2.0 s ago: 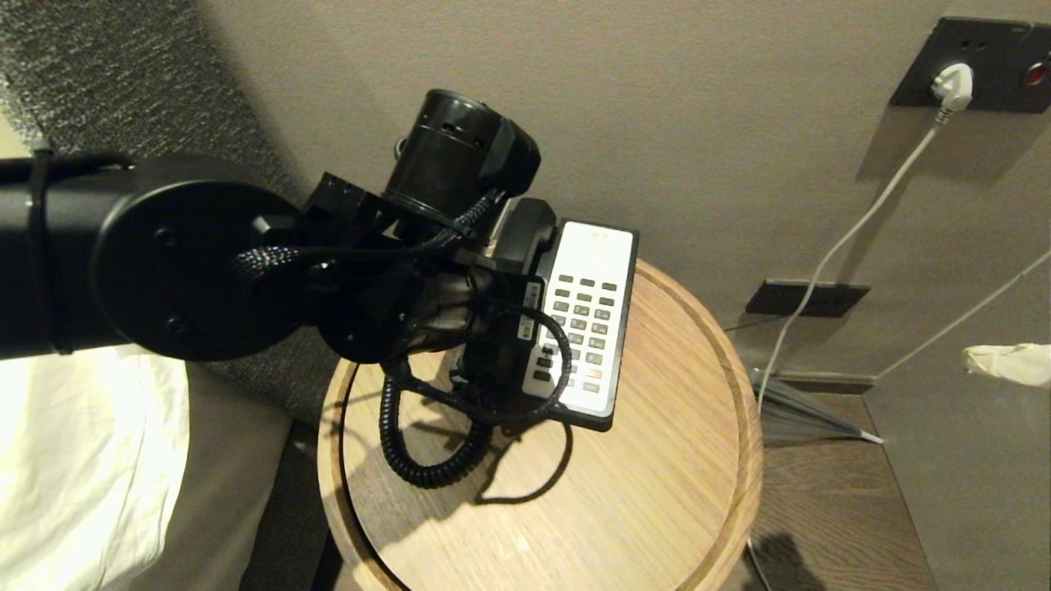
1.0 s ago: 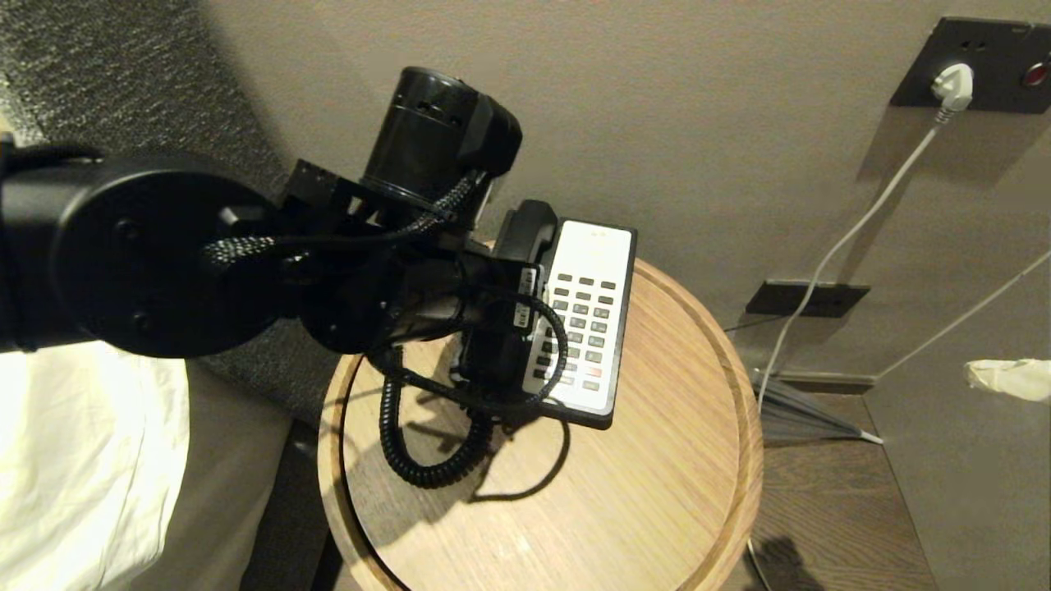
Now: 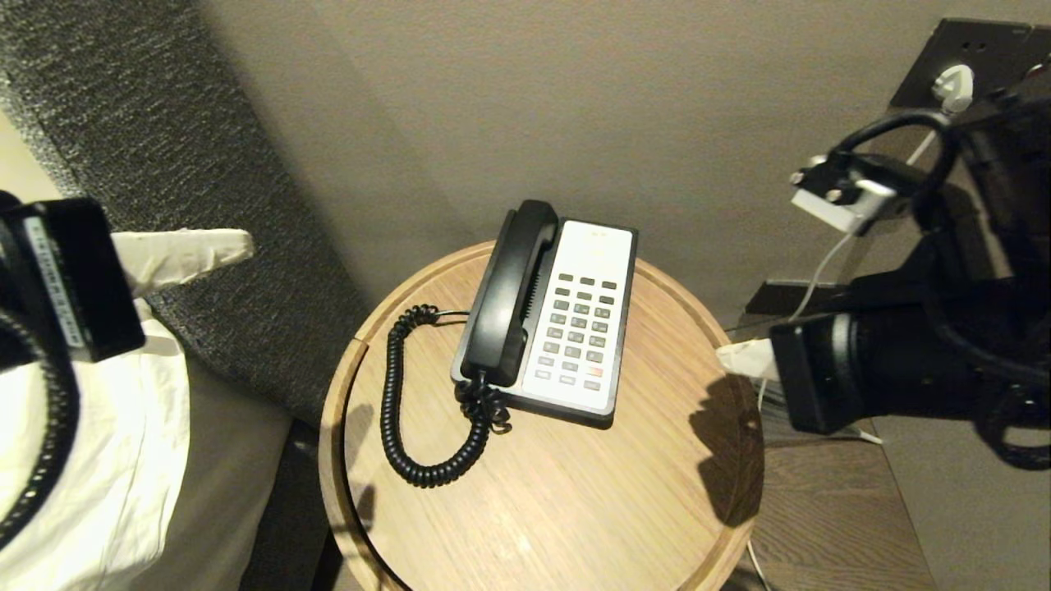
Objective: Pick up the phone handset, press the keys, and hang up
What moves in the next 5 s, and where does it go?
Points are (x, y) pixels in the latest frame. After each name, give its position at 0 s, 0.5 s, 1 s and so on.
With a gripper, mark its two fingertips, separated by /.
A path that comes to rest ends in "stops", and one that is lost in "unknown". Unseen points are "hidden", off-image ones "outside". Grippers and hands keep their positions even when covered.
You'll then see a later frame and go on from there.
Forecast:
robot's left gripper: (236, 236)/(240, 236) (113, 243)/(118, 242) (85, 262)/(89, 261) (80, 270)/(84, 269) (80, 285)/(84, 284) (77, 296)/(81, 296) (70, 297)/(74, 297) (75, 315)/(79, 315) (70, 392)/(75, 391) outside outside
robot's right gripper: (721, 358)/(723, 357) (631, 388)/(633, 387) (609, 376)/(611, 375) (599, 374)/(601, 373) (597, 377)/(599, 376) (591, 380)/(593, 379) (591, 386)/(593, 385) (594, 378)/(596, 377) (621, 356)/(623, 355) (649, 353)/(652, 352) (667, 368)/(669, 367)

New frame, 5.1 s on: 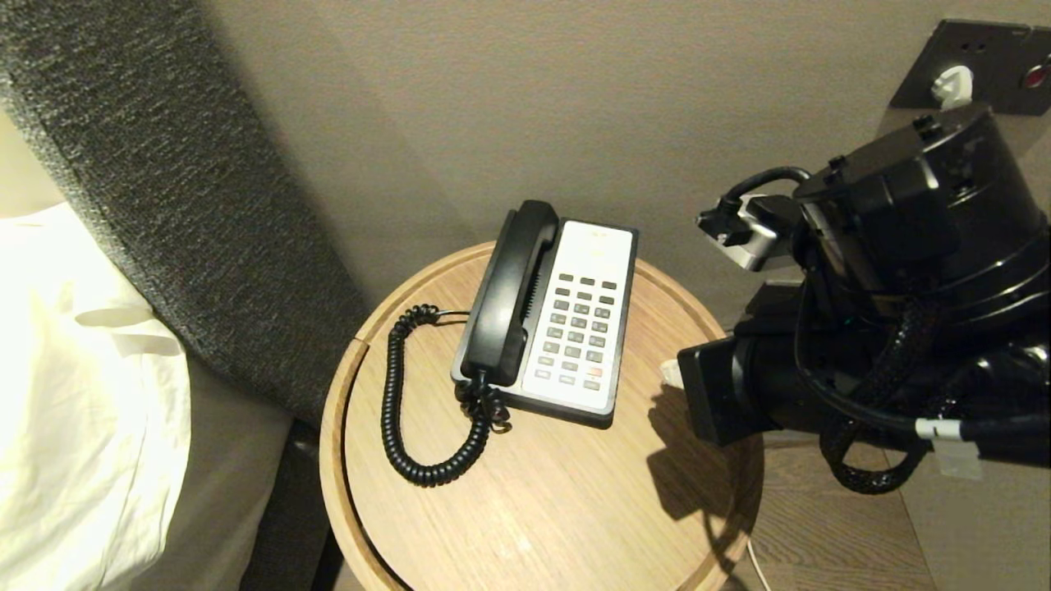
robot's right gripper: (668, 369)/(671, 368) (676, 372)/(679, 371) (699, 386)/(702, 385) (755, 379)/(757, 378) (849, 412)/(851, 412) (1005, 452)/(1008, 452) outside outside outside outside outside

